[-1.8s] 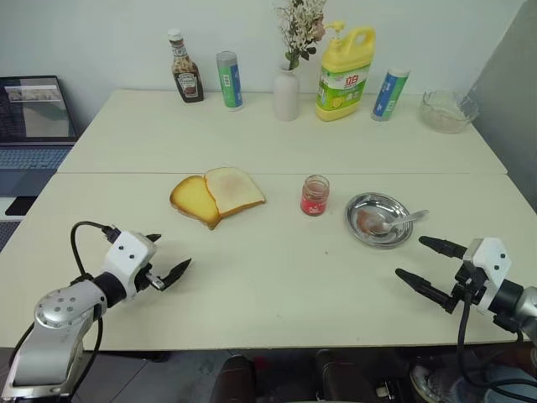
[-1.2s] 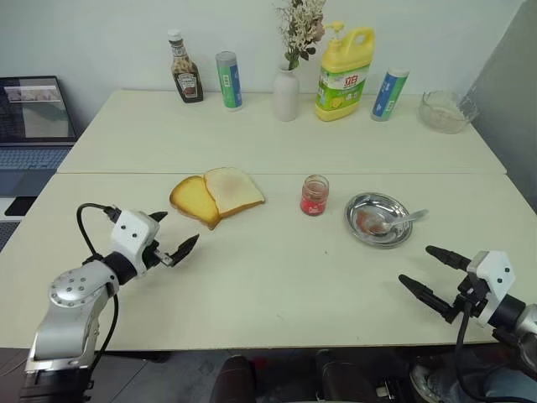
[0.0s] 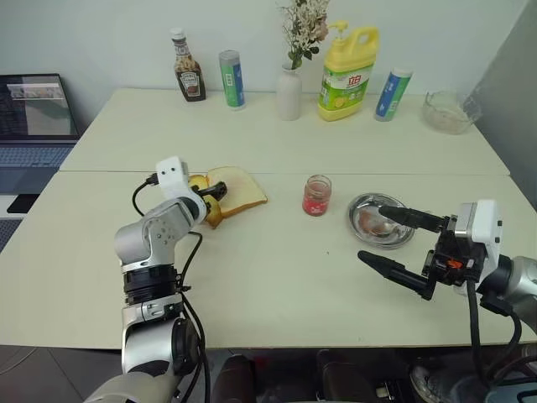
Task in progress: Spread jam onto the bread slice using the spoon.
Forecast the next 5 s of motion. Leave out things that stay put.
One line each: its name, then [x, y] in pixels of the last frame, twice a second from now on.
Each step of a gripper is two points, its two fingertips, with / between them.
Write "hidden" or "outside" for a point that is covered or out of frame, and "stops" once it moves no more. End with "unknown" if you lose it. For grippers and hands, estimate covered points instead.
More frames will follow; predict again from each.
white bread slice: [232, 191] [237, 191] [243, 196] [259, 238] [276, 270] [285, 277] stops
left gripper: [198, 189]/[224, 185] [219, 194]/[232, 187] [230, 201]/[233, 195] [245, 242]/[248, 238] [262, 272]/[264, 270] [267, 273]/[278, 276] [240, 215]/[264, 240] [259, 207]/[279, 244] [290, 211]/[301, 258] [304, 215]/[311, 265] [306, 218]/[313, 266]
right gripper: [378, 209]/[357, 254] [374, 211]/[354, 257] [374, 213]/[355, 258] [374, 229]/[360, 277] [375, 249]/[366, 299] [377, 263]/[370, 314] [393, 235]/[375, 276] [404, 224]/[390, 246] [414, 218]/[407, 218] [415, 214]/[411, 202] [419, 209]/[416, 197]

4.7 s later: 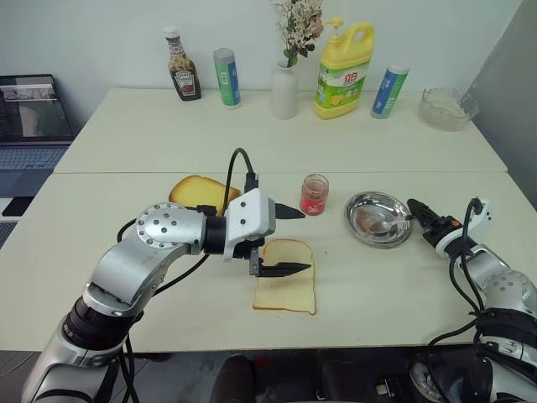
metal spoon: [396, 222] [400, 218] [407, 172] [339, 149] [324, 171] [320, 185] [319, 186] [318, 186] [319, 185] [319, 180] [321, 175]
left gripper: [305, 217]/[311, 265] [307, 218]/[314, 267] [258, 201]/[277, 235] [258, 192]/[277, 228] [256, 192]/[275, 231] [258, 191]/[278, 230] [259, 198]/[277, 238] [259, 198]/[277, 238] [262, 200]/[279, 241] stops
right gripper: [414, 213]/[409, 200] [423, 207]/[420, 196] [434, 149]/[431, 136] [349, 124]/[344, 113] [321, 150]/[315, 146] [312, 167]/[305, 165] [314, 169]/[307, 165] [315, 170]/[309, 165] [322, 168]/[317, 163] [330, 162]/[325, 153] [337, 153]/[333, 142]

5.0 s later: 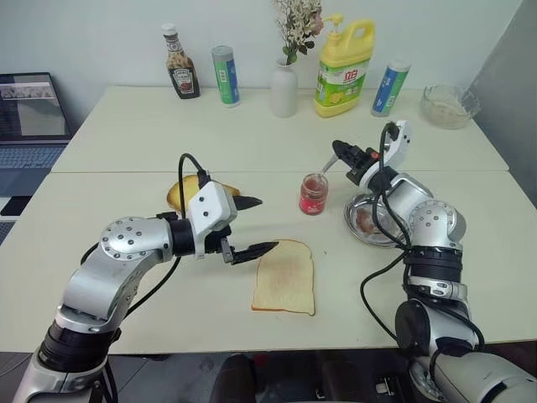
metal spoon: [321, 175] [325, 171] [335, 167] [332, 164] [294, 210] [283, 248] [277, 248] [277, 246] [283, 256] [294, 274] [292, 256]
left gripper: [263, 201]/[279, 243] [264, 201]/[280, 242] [266, 198]/[282, 238] [264, 197]/[281, 237] [231, 247]/[241, 293] [233, 265]/[242, 314] [238, 261]/[248, 310] stops
right gripper: [337, 153]/[333, 142] [345, 152]/[341, 139] [359, 149]/[356, 137] [359, 145]/[356, 133] [309, 180]/[303, 170] [281, 219]/[275, 213] [268, 220]/[264, 224] [266, 222]/[262, 229] [280, 230]/[276, 231] [304, 244]/[299, 236] [307, 233]/[303, 222]

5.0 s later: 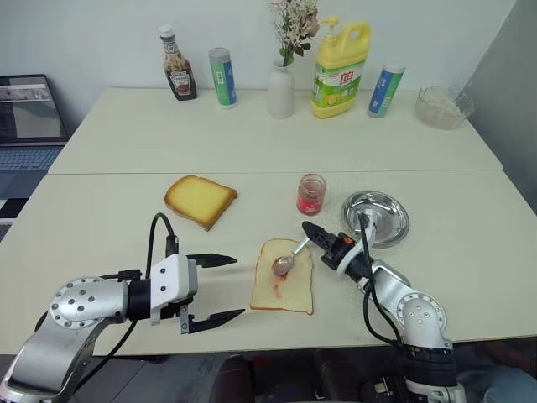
metal spoon: [292, 256] [299, 247] [285, 266] [288, 270] [297, 267] [304, 248] [294, 250] [289, 283] [298, 249] [343, 230] [392, 215]
left gripper: [237, 260]/[246, 310] [237, 262]/[244, 311] [236, 265]/[243, 313] [232, 260]/[242, 307] [230, 258]/[241, 303] [233, 262]/[243, 307] [235, 262]/[244, 307] [234, 261]/[244, 306] [241, 250]/[252, 296] [283, 227]/[294, 275] [328, 209]/[336, 259]
right gripper: [307, 233]/[303, 222] [318, 226]/[313, 215] [299, 240]/[294, 230] [301, 242]/[295, 233] [310, 241]/[305, 232] [320, 226]/[315, 216] [310, 225]/[305, 216] [299, 253]/[293, 244] [313, 222]/[308, 212] [364, 208]/[360, 197] [418, 199]/[415, 187]

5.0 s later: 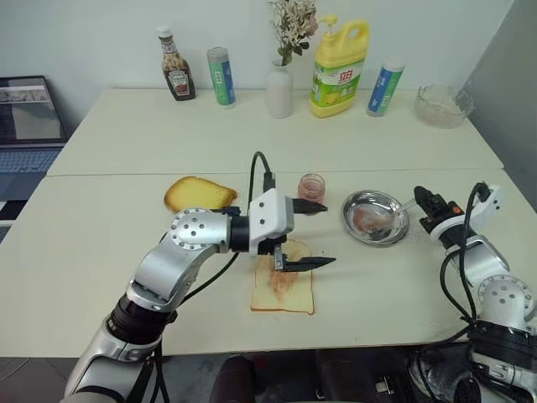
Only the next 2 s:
left gripper: [328, 209]/[336, 259] [326, 203]/[336, 251] [326, 200]/[336, 248] stops
right gripper: [418, 199]/[415, 187] [415, 204]/[410, 186] [414, 210]/[396, 194] [415, 207]/[384, 207] [421, 201]/[388, 205]

